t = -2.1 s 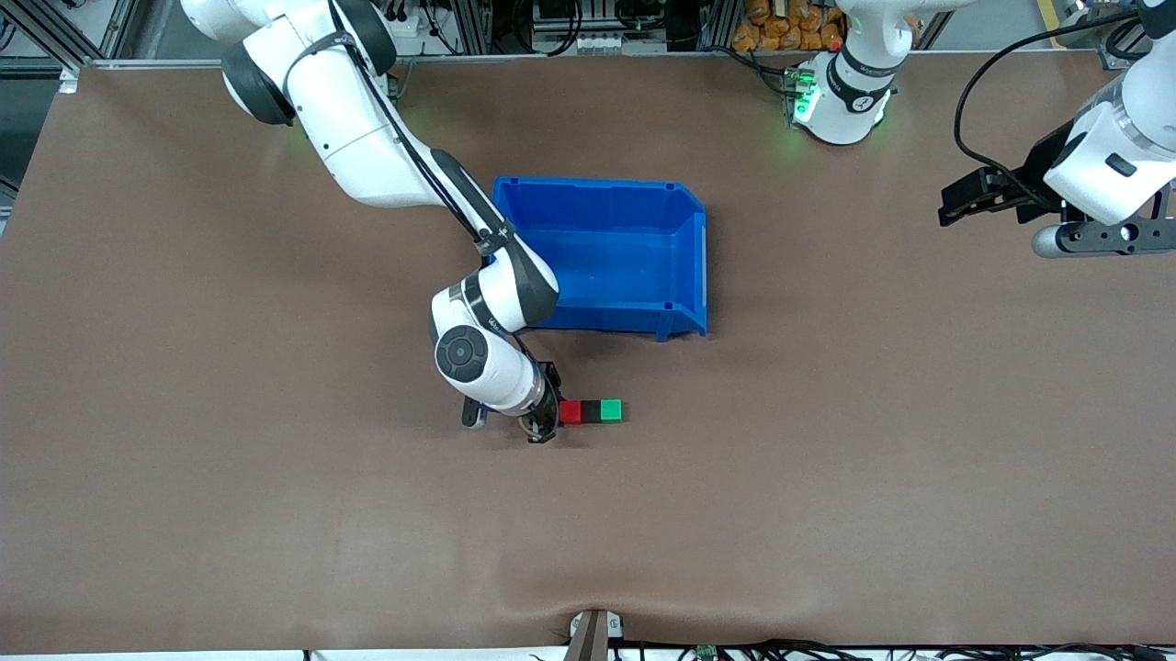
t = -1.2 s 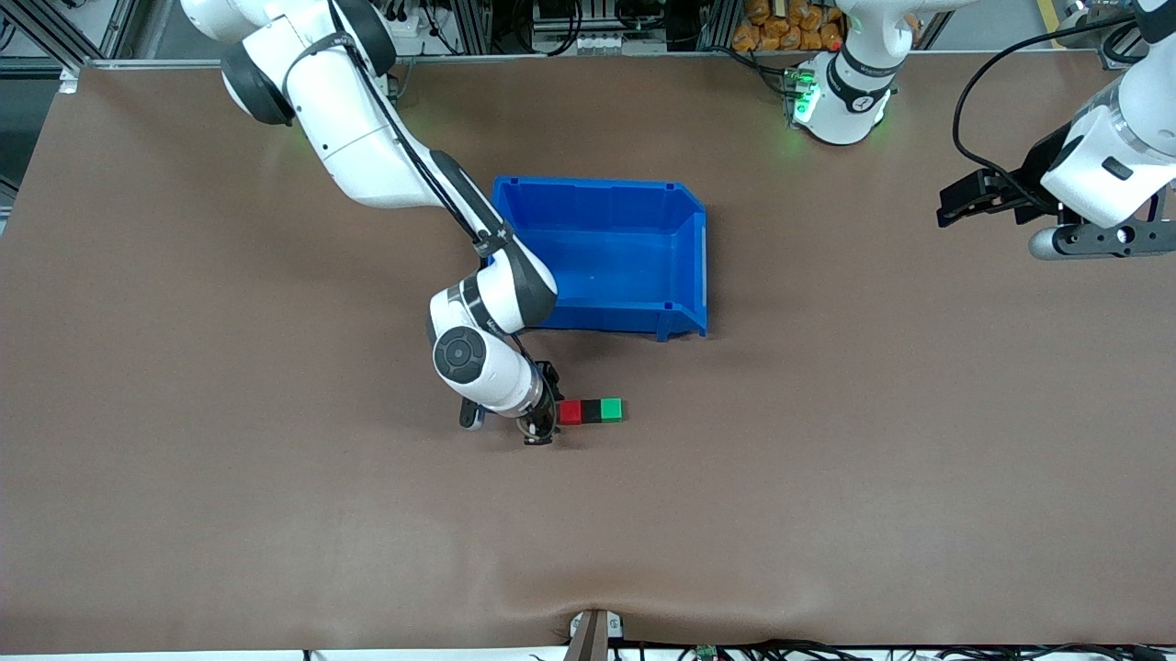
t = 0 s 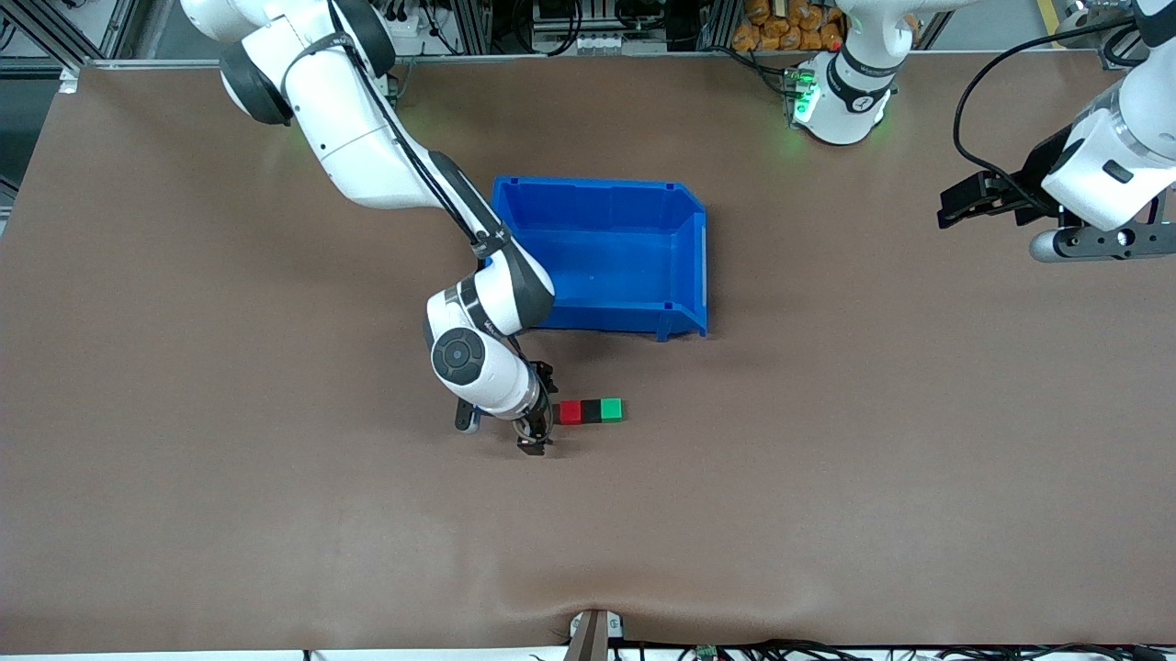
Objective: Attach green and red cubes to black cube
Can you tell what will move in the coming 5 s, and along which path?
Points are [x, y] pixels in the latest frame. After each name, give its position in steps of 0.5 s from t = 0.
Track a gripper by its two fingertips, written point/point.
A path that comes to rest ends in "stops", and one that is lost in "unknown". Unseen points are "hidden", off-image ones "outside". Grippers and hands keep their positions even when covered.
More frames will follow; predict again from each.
left gripper: [544, 450]/[553, 398] [536, 452]/[545, 402] [528, 454]/[538, 405] [520, 456]/[529, 409] [513, 458]/[517, 420] [503, 462]/[508, 433] [488, 464]/[495, 443] [470, 465]/[478, 451] [448, 467]/[457, 455] [427, 468]/[436, 457] [407, 468]/[416, 456]

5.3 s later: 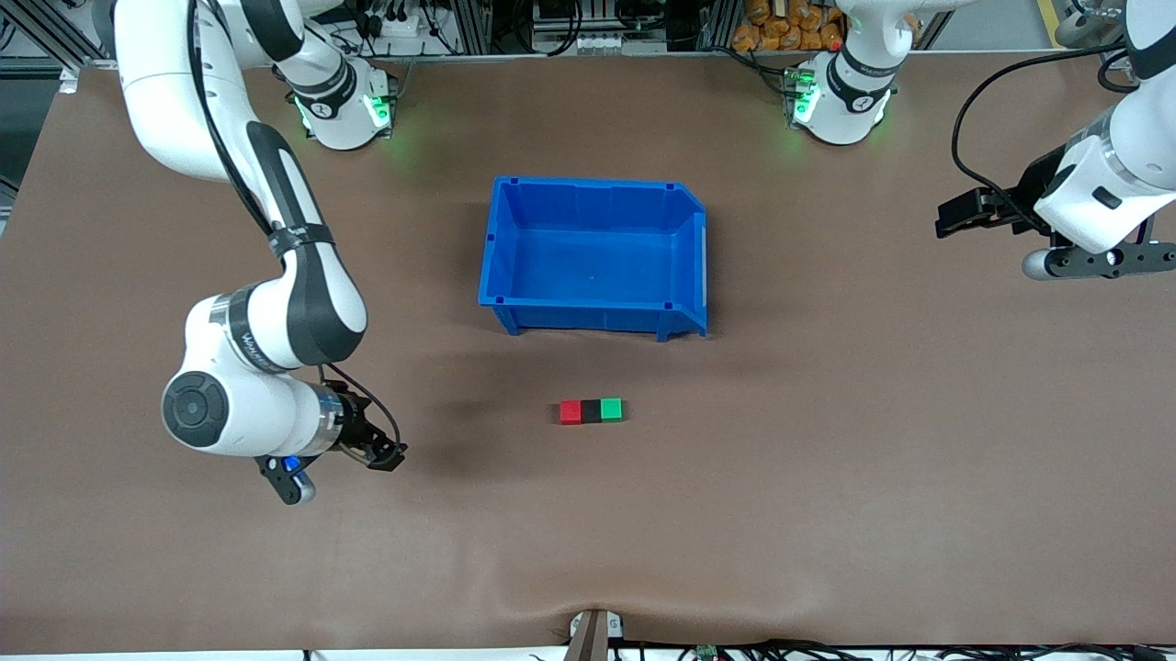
left gripper: [395, 468]/[404, 455] [372, 464]/[383, 448] [353, 459]/[364, 441] [331, 450]/[340, 430] [304, 441]/[313, 421] [280, 435]/[289, 415] [249, 424]/[260, 405] [219, 411]/[228, 394] [189, 397]/[196, 382] [161, 381]/[167, 366] [140, 355]/[146, 340]

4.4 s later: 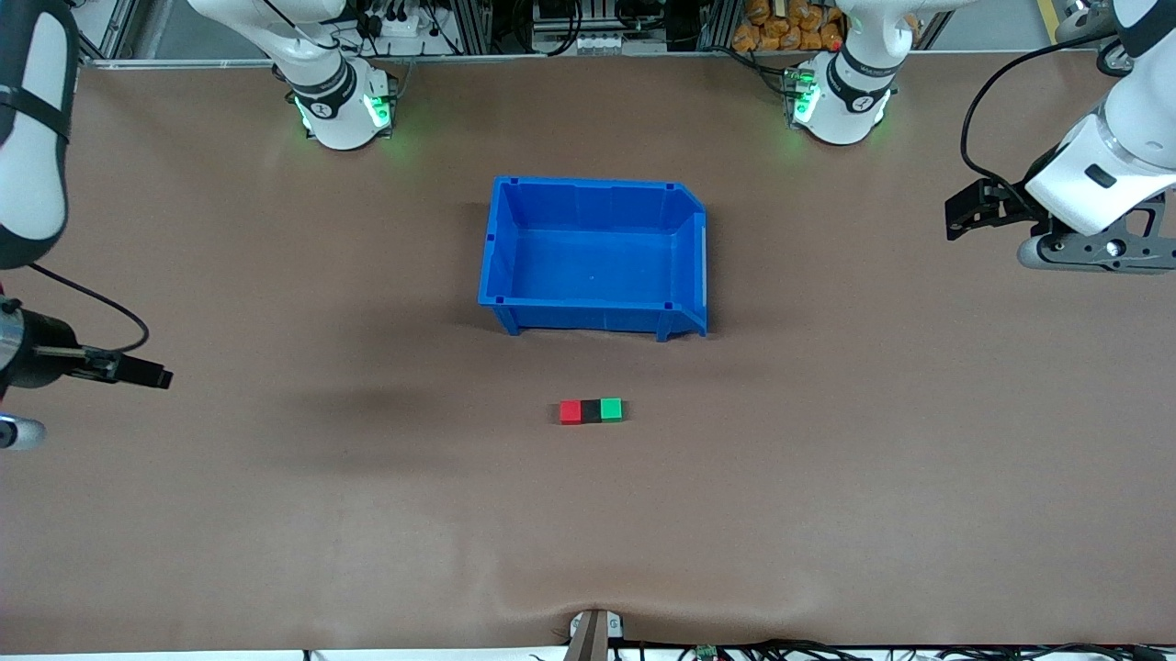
left gripper: [167, 387]/[173, 373] [145, 362]/[150, 347] [134, 333]/[140, 316] [126, 298]/[130, 282] [123, 266]/[127, 249] [126, 242]/[131, 227] [135, 233]/[140, 217] [142, 235]/[146, 219] stops
right gripper: [948, 241]/[946, 224] [959, 236]/[956, 219] [961, 233]/[959, 217] [961, 233]/[959, 217] [961, 233]/[959, 217] [960, 233]/[957, 217] [957, 233]/[954, 217] [958, 234]/[955, 218] [971, 236]/[967, 220] [981, 242]/[977, 225] [988, 248]/[985, 232]

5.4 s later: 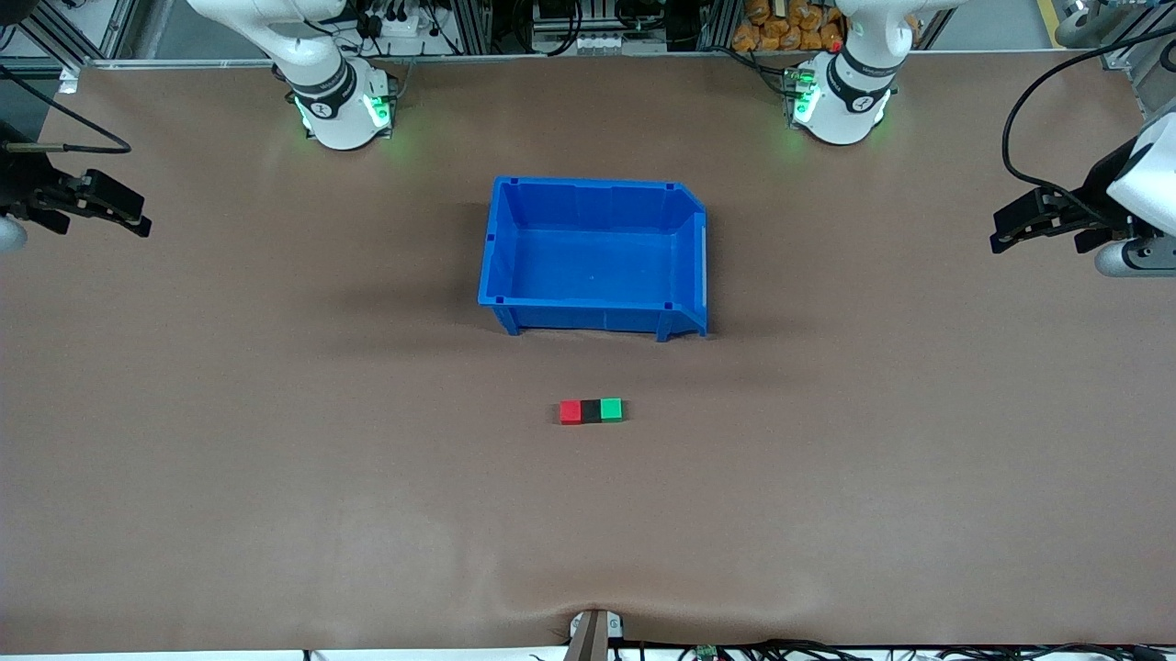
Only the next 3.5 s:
right gripper: [994, 253]/[990, 237] [999, 260]/[995, 244] [1003, 270]/[999, 253] [1004, 276]/[1000, 259] [1001, 277]/[998, 261] [999, 275]/[995, 259] stops

